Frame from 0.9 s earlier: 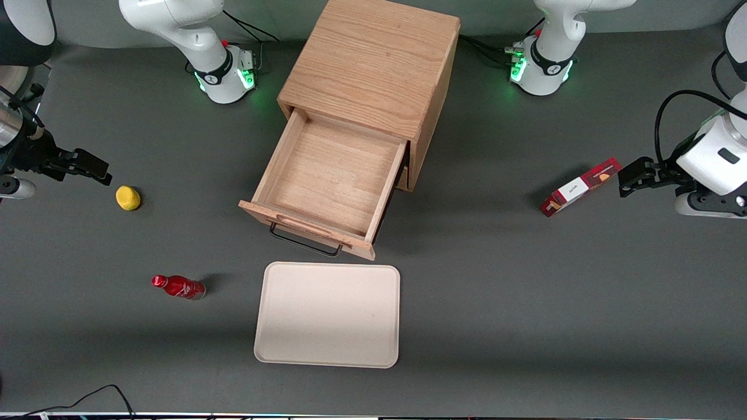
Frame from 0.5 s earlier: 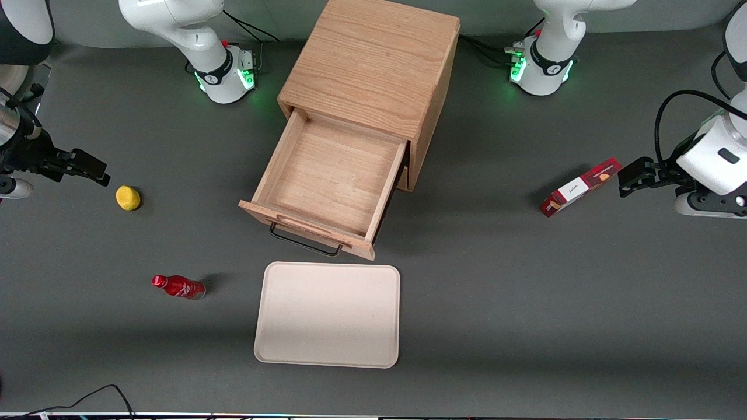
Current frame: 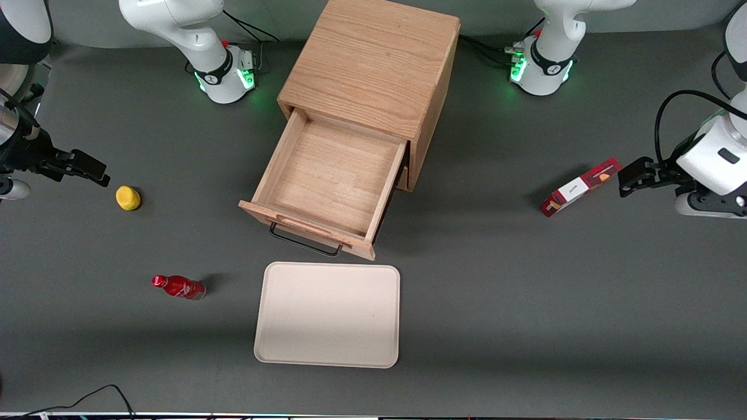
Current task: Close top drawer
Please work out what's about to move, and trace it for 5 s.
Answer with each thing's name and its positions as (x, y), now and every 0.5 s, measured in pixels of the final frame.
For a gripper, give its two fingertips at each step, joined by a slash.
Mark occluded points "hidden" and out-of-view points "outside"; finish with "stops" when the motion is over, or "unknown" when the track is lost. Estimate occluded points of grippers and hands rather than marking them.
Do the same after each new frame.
left gripper: (109, 184)/(110, 177) (141, 192)/(140, 182) (174, 199)/(171, 186) (207, 207)/(202, 191) (240, 218)/(233, 208) (272, 229)/(263, 224) (284, 231)/(275, 226) (295, 232)/(287, 229) (301, 233)/(293, 230) (303, 232)/(295, 228) (310, 221)/(302, 218)

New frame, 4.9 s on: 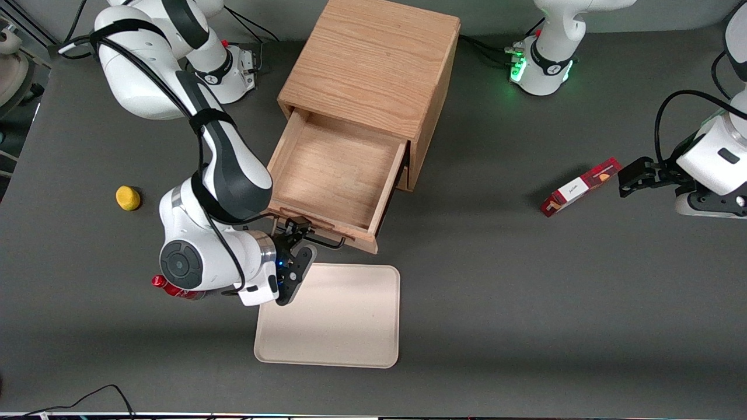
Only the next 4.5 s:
wooden top drawer: (331, 173) (337, 157) (344, 141) (351, 125) (359, 106) (364, 94) stops
left gripper: (308, 226)/(300, 223) (315, 207)/(307, 203) (323, 187)/(315, 183) (332, 168)/(324, 164) (344, 147)/(336, 143) (352, 134)/(344, 130) (353, 130)/(345, 126) (349, 122)/(341, 118) (331, 116)/(324, 109) (295, 116)/(289, 103)

